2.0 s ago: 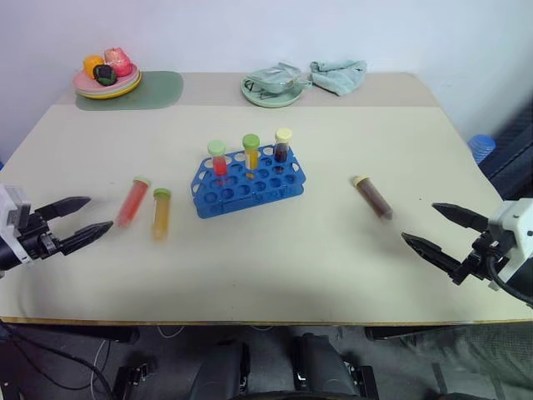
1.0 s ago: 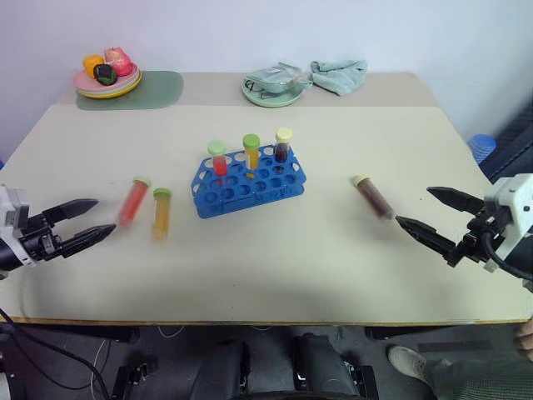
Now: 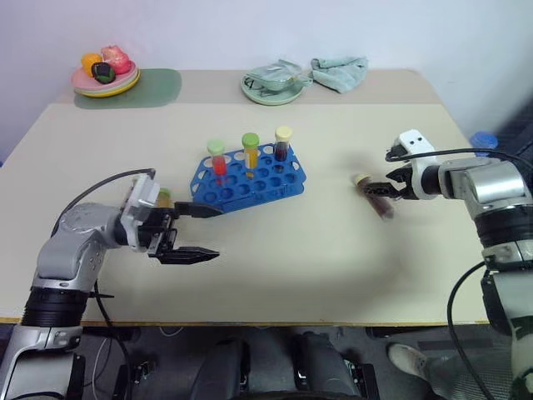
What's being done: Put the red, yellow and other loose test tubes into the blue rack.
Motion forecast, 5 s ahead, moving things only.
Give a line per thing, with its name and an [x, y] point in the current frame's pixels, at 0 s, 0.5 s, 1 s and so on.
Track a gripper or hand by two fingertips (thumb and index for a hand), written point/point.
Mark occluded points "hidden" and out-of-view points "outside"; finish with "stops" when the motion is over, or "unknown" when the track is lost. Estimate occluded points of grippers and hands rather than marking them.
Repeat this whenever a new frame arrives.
dark brown test tube with cream cap: [373, 197] [377, 194] [372, 190] [297, 140] [286, 136] [282, 153] [281, 155] [280, 169] [291, 169] stops
yellow test tube with green cap: [161, 214] [159, 214] [156, 213] [158, 213] [152, 216] [151, 216] [149, 218] [149, 218] [160, 213] stops
red test tube with pale green cap: hidden hidden [129, 200] [130, 200] [123, 203] [123, 204] [121, 207] [121, 207] [132, 201] stops
left gripper: [224, 212]/[220, 253] [234, 216]/[231, 258] [240, 217]/[238, 258] [221, 216]/[222, 252] [205, 212]/[210, 247] [194, 210]/[203, 246] [194, 208]/[203, 245] [171, 182]/[194, 202] [150, 188]/[177, 190] [150, 193]/[178, 194] [152, 198]/[182, 198]
right gripper: [386, 175]/[363, 188] [380, 176]/[362, 187] [369, 175]/[355, 185] [301, 118]/[281, 132] [296, 116]/[273, 122] [292, 134]/[271, 138] [291, 137]/[271, 140] [300, 141]/[269, 160] [333, 175]/[321, 218] [322, 177]/[316, 224] [312, 179]/[312, 229]
human hand: outside outside outside [530, 313]/[518, 327] [527, 300]/[514, 319] [527, 298]/[512, 317] [525, 295]/[510, 315] [525, 295]/[510, 315] outside outside outside

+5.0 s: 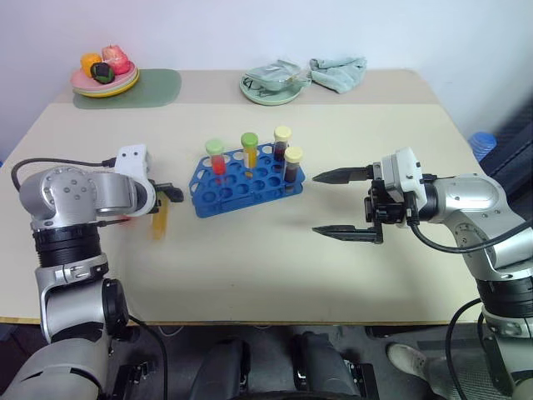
yellow test tube with green cap: [159, 213] [161, 212] [163, 210] [175, 159] [234, 150] [262, 155] [266, 164] [269, 171] [267, 177] stops
left gripper: [152, 198]/[182, 198] [155, 198]/[177, 198] [157, 198]/[173, 198] [172, 139]/[192, 144] [228, 128]/[248, 133] [255, 138]/[276, 143] [261, 149]/[279, 154] [264, 154]/[283, 162] [240, 145]/[267, 161] [129, 139]/[156, 135] [117, 178]/[140, 179]
right gripper: [312, 179]/[312, 229] [312, 175]/[311, 223] [312, 170]/[309, 217] [315, 167]/[309, 212] [338, 168]/[326, 213] [346, 168]/[331, 214] [347, 167]/[331, 213] [347, 164]/[331, 210] [345, 161]/[328, 208] [329, 160]/[314, 206] [322, 161]/[309, 208]

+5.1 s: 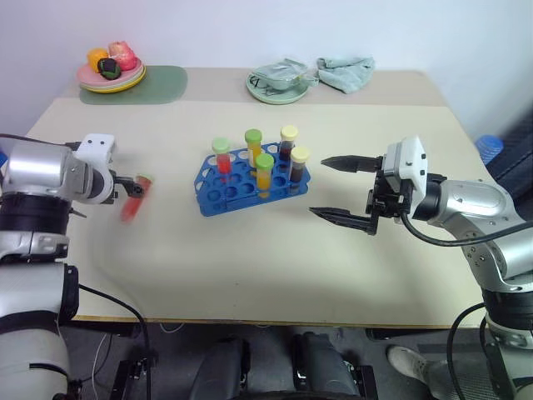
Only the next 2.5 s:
red test tube with pale green cap: [137, 198] [135, 195] [152, 176] [201, 158] [222, 169] [233, 175]
left gripper: [119, 188]/[142, 192] [132, 185]/[147, 187] [151, 161]/[168, 167] [197, 140]/[217, 148] [217, 153]/[236, 159] [227, 162]/[245, 168]
right gripper: [321, 162]/[308, 208] [327, 166]/[314, 212] [331, 164]/[316, 210] [336, 163]/[321, 208] [346, 164]/[330, 210] [353, 163]/[335, 210]

